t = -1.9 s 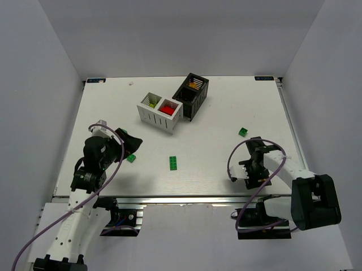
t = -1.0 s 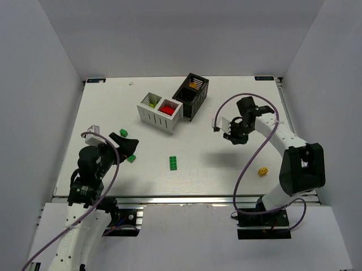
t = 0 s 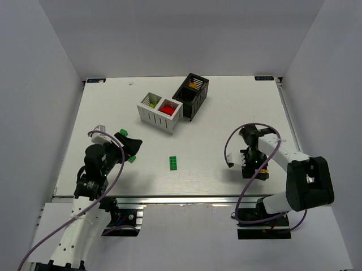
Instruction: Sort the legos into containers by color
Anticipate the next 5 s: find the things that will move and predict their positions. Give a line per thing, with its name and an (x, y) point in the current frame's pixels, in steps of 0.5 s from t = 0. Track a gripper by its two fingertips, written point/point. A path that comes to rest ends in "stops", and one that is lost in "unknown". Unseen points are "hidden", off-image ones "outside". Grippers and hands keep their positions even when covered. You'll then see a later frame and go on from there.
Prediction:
orange lego brick: (263, 172) hidden hidden (207, 85) (200, 79) (193, 75) (192, 84) stops
small green lego brick: hidden hidden hidden hidden hidden (120, 155) (120, 155) (120, 155) (120, 155) (121, 155) (126, 145)
robot's left gripper: (129, 147)/(141, 141) (127, 149)/(139, 142) (126, 149)/(139, 142) (126, 148)/(138, 140) (122, 142)/(134, 133) (121, 142)/(133, 131) (120, 142)/(133, 131) (119, 149)/(131, 139) (111, 157)/(124, 147) (115, 158)/(124, 151) (117, 153)/(121, 150)
robot's right gripper: (264, 180)/(261, 164) (265, 176)/(264, 172) (242, 137)/(243, 132) (204, 87)/(207, 84) (191, 76)/(194, 74) (191, 77)/(195, 75) (191, 78)/(197, 75) (198, 86)/(200, 81) (216, 105)/(216, 105) (227, 105)/(227, 104) (230, 106)/(230, 105)

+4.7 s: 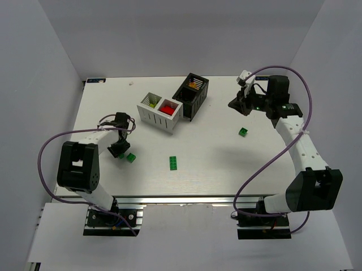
small green lego brick: (121, 155) (130, 139) (150, 117) (181, 94) (187, 92) hidden hidden hidden hidden hidden hidden
small green lego brick: (243, 132) (243, 132) (243, 132) (243, 132) (243, 132) (243, 132) (243, 132) hidden hidden hidden (194, 80)
robot's left gripper: (116, 156)/(122, 152) (118, 147)/(122, 145) (154, 112)/(158, 110) (179, 92)/(183, 91) (183, 89)/(191, 87) (177, 87)/(187, 85) (139, 108)/(157, 104) (129, 141)/(145, 134) (126, 149)/(142, 140) (125, 157)/(141, 148) (124, 159)/(138, 148)
robot's right gripper: (228, 104)/(229, 104) (228, 109)/(232, 104) (228, 117)/(228, 117) (231, 122)/(231, 122) (232, 125)/(235, 122) (234, 121)/(243, 117) (236, 122)/(247, 115) (240, 136)/(246, 127) (241, 135)/(244, 131) (208, 110)/(210, 105) (193, 83)/(196, 79)

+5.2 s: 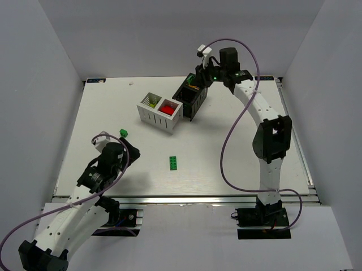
small green lego brick: (191, 80) (182, 81) (184, 85) (185, 98) stops
small green lego brick: hidden hidden hidden hidden hidden (131, 158) (131, 158) (131, 158) (134, 148) (148, 127) (167, 106)
robot's left gripper: (123, 161)/(137, 150) (122, 164)/(135, 152) (122, 165)/(136, 154) (123, 164)/(136, 153) (125, 161)/(136, 150) (121, 164)/(132, 153) (126, 163)/(136, 153) (129, 159)/(133, 154) (131, 149)/(136, 145) (149, 123)/(154, 120) (166, 102)/(172, 100)
robot's right gripper: (190, 83)/(194, 79) (182, 84)/(185, 80) (184, 88)/(188, 84) (184, 93)/(190, 85) (196, 95)/(199, 88) (208, 115)/(210, 112) (212, 114)/(213, 111) (212, 116)/(213, 112) (213, 117)/(214, 114) (217, 119)/(218, 115) (220, 121)/(221, 118)

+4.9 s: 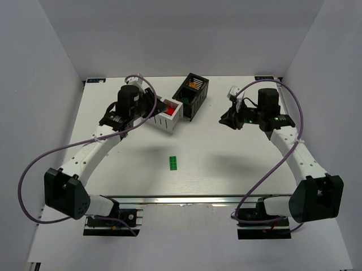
small green lego brick: (165, 108) (178, 96) (185, 90) (187, 97) (188, 102) stops
long green lego brick: (173, 163) (173, 163) (173, 163) (173, 163) (173, 163) (173, 163) (173, 163) (173, 163) (174, 163) (175, 162) (177, 150)
robot's left gripper: (161, 108)/(166, 105) (178, 91)/(184, 89) (182, 88)/(188, 87) (181, 90)/(188, 87) (172, 91)/(187, 85) (131, 121)/(147, 113) (120, 144)/(134, 133) (115, 149)/(128, 137) (113, 152)/(126, 139) stops
robot's right gripper: (219, 121)/(220, 117) (224, 122)/(226, 119) (225, 126)/(228, 122) (225, 127)/(228, 122) (214, 138)/(216, 131) (185, 165)/(190, 150) (167, 162)/(179, 154) (167, 163)/(179, 157) (169, 160)/(175, 157) (172, 159)/(176, 156) (166, 153)/(170, 148)

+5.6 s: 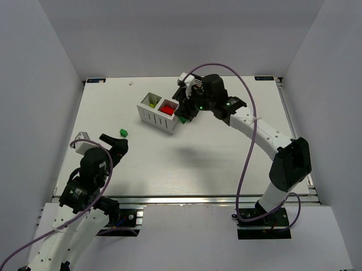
long green lego brick: (180, 117) (194, 85) (188, 87) (187, 89) (187, 98) stops
small green lego brick: (123, 133) (123, 133) (123, 133) (123, 133) (123, 133) hidden hidden (123, 133) (123, 133) (130, 129) (146, 120)
robot's left gripper: (114, 152)/(125, 139) (118, 152)/(130, 140) (120, 153)/(132, 140) (121, 154)/(133, 141) (121, 153)/(134, 141) (123, 149)/(137, 137) (122, 140)/(130, 133) (121, 133)/(133, 123) (119, 136)/(129, 128) (122, 135)/(126, 132) (129, 126)/(133, 123)
robot's right gripper: (174, 113)/(178, 109) (189, 79)/(193, 75) (183, 81)/(186, 78) (183, 83)/(187, 80) (180, 88)/(189, 81) (197, 89)/(201, 82) (210, 128)/(213, 119) (214, 133)/(218, 123) (216, 131)/(221, 121) (217, 130)/(223, 120) (219, 127)/(222, 124)

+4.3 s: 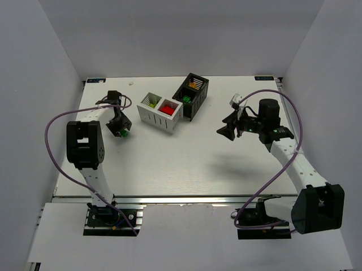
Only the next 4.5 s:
small green lego brick: (124, 133) (140, 123) (156, 114) (171, 103) (183, 93) (185, 97) stops
robot's left gripper: (120, 136)/(127, 130) (124, 132)/(128, 129) (148, 114)/(152, 111) (175, 99)/(179, 97) (183, 94)/(186, 92) (181, 93)/(188, 90) (171, 94)/(180, 91) (145, 114)/(161, 111) (137, 121)/(153, 118) (135, 125)/(151, 121)
robot's right gripper: (217, 130)/(222, 121) (218, 130)/(223, 121) (221, 127)/(221, 127) (223, 128)/(223, 128) (224, 129)/(224, 129) (226, 131)/(226, 131) (222, 138)/(231, 126) (228, 129)/(241, 120) (236, 127)/(253, 123) (239, 127)/(256, 123)

